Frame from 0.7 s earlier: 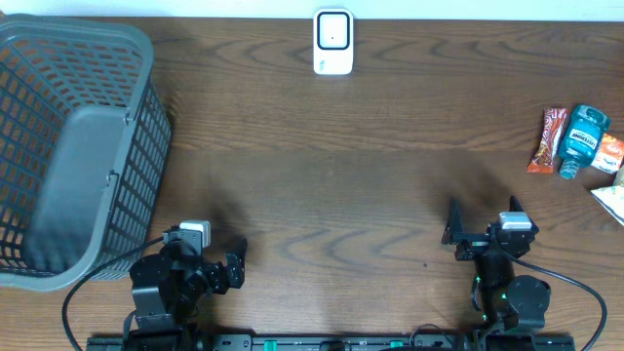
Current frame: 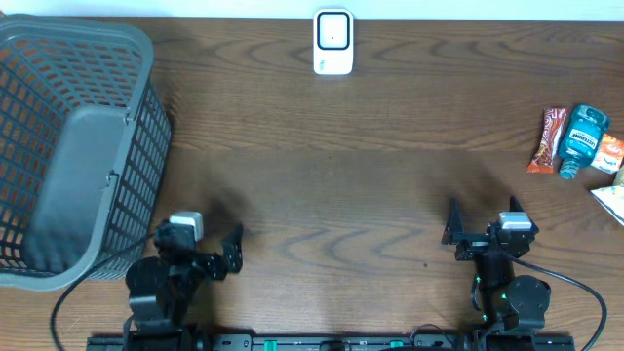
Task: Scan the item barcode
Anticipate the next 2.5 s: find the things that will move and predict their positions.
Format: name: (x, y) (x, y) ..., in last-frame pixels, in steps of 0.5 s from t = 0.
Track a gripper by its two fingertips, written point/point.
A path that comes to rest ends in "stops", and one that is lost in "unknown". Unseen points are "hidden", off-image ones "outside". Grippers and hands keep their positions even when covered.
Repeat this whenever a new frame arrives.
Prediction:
robot's left gripper: (194, 218)/(239, 223) (177, 200)/(226, 201) (169, 200)/(219, 200) stops

